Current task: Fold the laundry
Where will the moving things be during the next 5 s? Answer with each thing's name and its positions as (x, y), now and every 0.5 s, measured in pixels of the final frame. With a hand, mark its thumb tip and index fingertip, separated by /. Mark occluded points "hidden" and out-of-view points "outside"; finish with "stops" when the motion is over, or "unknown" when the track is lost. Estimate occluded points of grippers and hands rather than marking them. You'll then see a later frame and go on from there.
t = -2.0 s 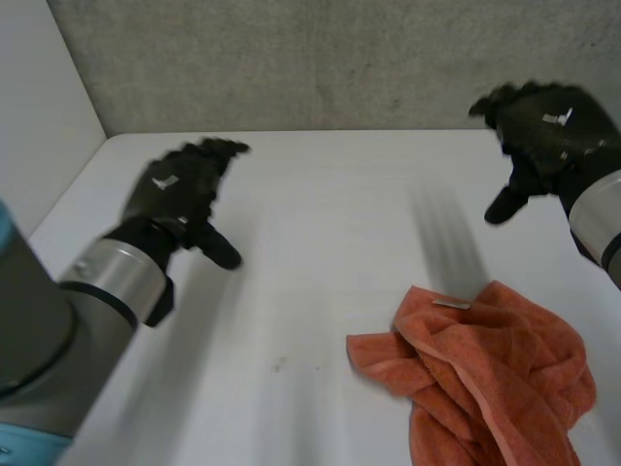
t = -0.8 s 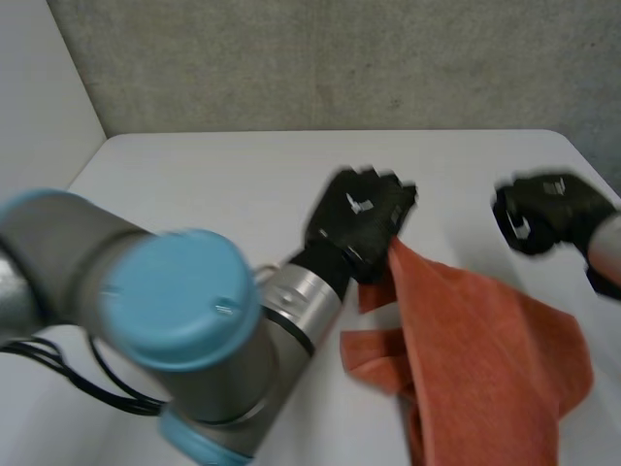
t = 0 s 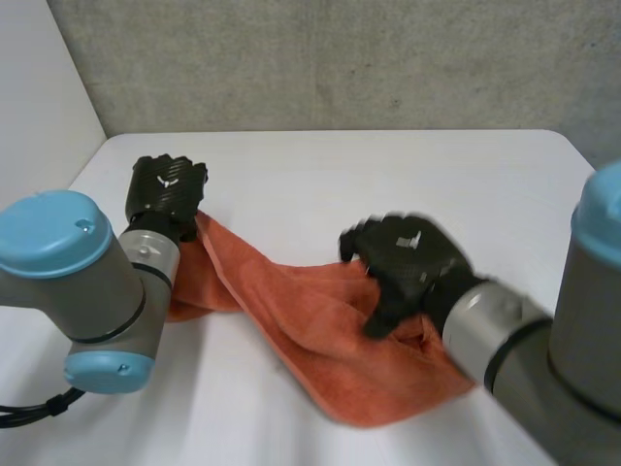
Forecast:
orange towel: (318, 318) (311, 304) (306, 291) (308, 176) (337, 257) (332, 253) (332, 250) (329, 249) (335, 252) (330, 238) (340, 282)
left hand: (193, 224)/(204, 183) (191, 209)/(200, 168) (191, 219)/(200, 182) (143, 124)/(147, 87) (181, 251)/(191, 222) (185, 231)/(192, 205) (185, 232)/(192, 207) (196, 266)/(200, 233) (191, 271)/(197, 243) (124, 212)/(132, 184) (140, 274)/(152, 253)
right hand: (372, 332)/(344, 257) (352, 429)/(314, 348) (370, 362)/(342, 315) (447, 139)/(425, 100) (460, 284)/(437, 244) (440, 333)/(420, 264) (441, 319)/(431, 293) (480, 277)/(469, 250) (505, 263)/(495, 237) (558, 249)/(543, 219) (538, 307)/(510, 283)

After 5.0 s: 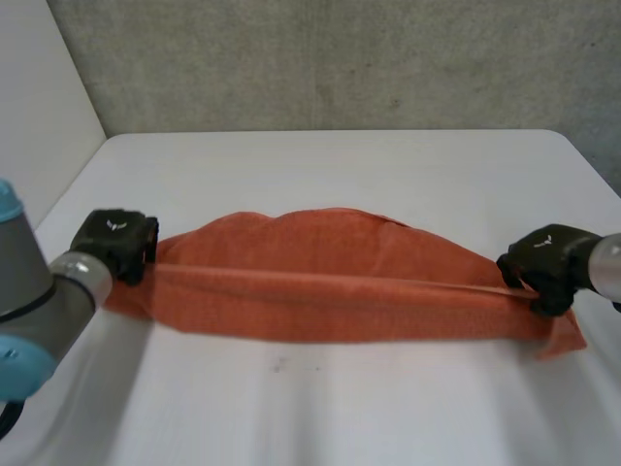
orange towel: (340, 282) (334, 258) (328, 234) (329, 231) (332, 249) (341, 278) (344, 258) (344, 258) (344, 258) (369, 262) (388, 266)
left hand: (140, 274)/(152, 253) (140, 261)/(150, 239) (140, 247)/(148, 225) (129, 253)/(138, 230) (105, 282)/(117, 260) (137, 258)/(154, 227) (178, 218)/(196, 155) (174, 242)/(196, 147) (179, 256)/(198, 159) (180, 262)/(198, 164) (193, 263)/(213, 166)
right hand: (538, 307)/(510, 283) (514, 305)/(493, 277) (491, 303)/(476, 270) (518, 295)/(513, 273) (557, 293)/(539, 270) (542, 265)/(514, 233) (508, 209)/(492, 164) (527, 255)/(510, 189) (543, 285)/(532, 255) (491, 239)/(473, 209) (435, 200)/(408, 158)

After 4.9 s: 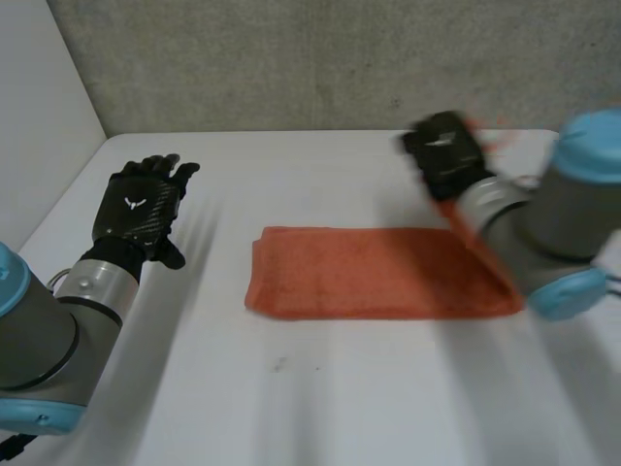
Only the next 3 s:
orange towel: (393, 265) (370, 270) (348, 272) (328, 271) (311, 271) stops
left hand: (180, 264)/(198, 166) (244, 261)/(272, 164) (256, 263)/(283, 165) (227, 259)/(244, 161) (244, 230)/(259, 131) (213, 181)/(220, 62) (195, 151)/(197, 21)
right hand: (437, 187)/(408, 150) (429, 250)/(405, 187) (418, 276)/(395, 207) (384, 252)/(361, 188) (347, 235)/(328, 149) (397, 187)/(384, 90) (426, 158)/(417, 54)

